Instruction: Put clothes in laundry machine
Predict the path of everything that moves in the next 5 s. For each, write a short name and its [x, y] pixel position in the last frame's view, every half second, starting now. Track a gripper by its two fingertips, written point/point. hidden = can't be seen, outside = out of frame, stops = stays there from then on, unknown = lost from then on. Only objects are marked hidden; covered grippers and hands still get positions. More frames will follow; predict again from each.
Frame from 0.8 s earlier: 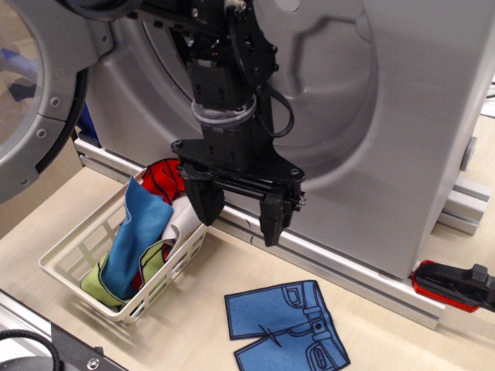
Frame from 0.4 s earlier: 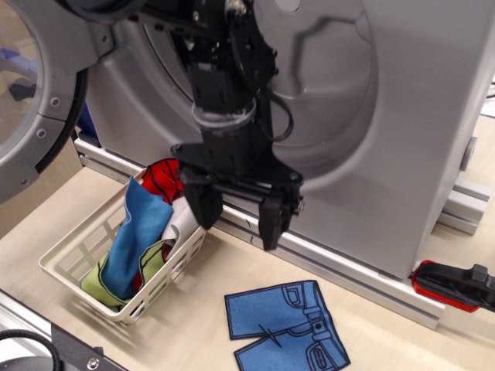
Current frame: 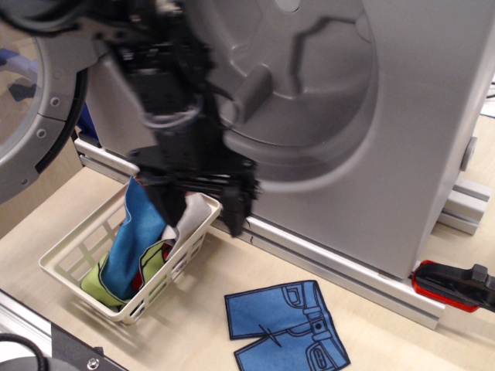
blue cloth: [135, 238] [135, 238] [135, 238] [136, 242] [138, 252] [139, 248] [149, 219] [181, 182] [228, 140] [262, 118] [264, 118]
green sock: [122, 277] [122, 277] [122, 277] [122, 276] [121, 275] [122, 270] [129, 245] [162, 208] [213, 163] [254, 138] [248, 143]
light gray cloth: [184, 218] [184, 218] [184, 218] [184, 218] [186, 220] [184, 222] [186, 219] [188, 216] [192, 214] stops
black robot gripper: [173, 226]/[235, 236] [110, 222]/[172, 221] [70, 226]/[132, 216] [80, 244]/[141, 230] [101, 266]/[160, 246] [119, 250]/[150, 240] [137, 208]/[156, 206] [174, 162]/[187, 163] [223, 115]/[235, 114] [258, 92]/[274, 89] [246, 102]/[277, 99]

